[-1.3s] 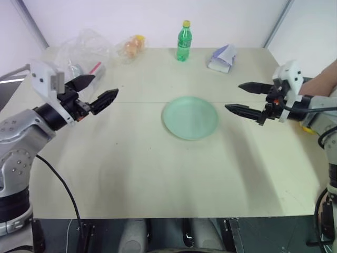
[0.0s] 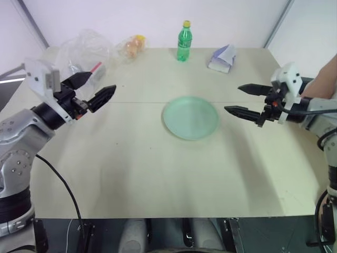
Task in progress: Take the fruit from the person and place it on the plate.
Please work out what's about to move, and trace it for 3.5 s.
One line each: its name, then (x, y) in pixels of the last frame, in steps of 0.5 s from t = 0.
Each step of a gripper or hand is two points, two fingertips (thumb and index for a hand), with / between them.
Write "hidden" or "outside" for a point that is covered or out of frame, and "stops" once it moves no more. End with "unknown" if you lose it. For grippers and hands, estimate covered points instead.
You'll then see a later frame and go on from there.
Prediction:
yellow banana: hidden hidden hidden (125, 28) (123, 29) (131, 38) (156, 69) (180, 100)
left gripper: (92, 73)/(116, 85) (98, 65)/(121, 73) (105, 55)/(127, 57) (113, 47)/(135, 45) (120, 46)/(141, 43) (131, 55)/(147, 51) (159, 79)/(171, 79) (187, 104)/(196, 107)
right gripper: (237, 88)/(224, 108) (236, 87)/(222, 106) (233, 85)/(219, 105) (232, 84)/(218, 104) (232, 84)/(218, 104) (234, 86)/(219, 106) (241, 92)/(225, 111) (248, 98)/(230, 117)
human hand: (302, 117)/(293, 113) (247, 80)/(235, 75) (179, 41)/(161, 34) (136, 17)/(115, 9) (134, 18)/(112, 10) outside outside (277, 101)/(264, 93)

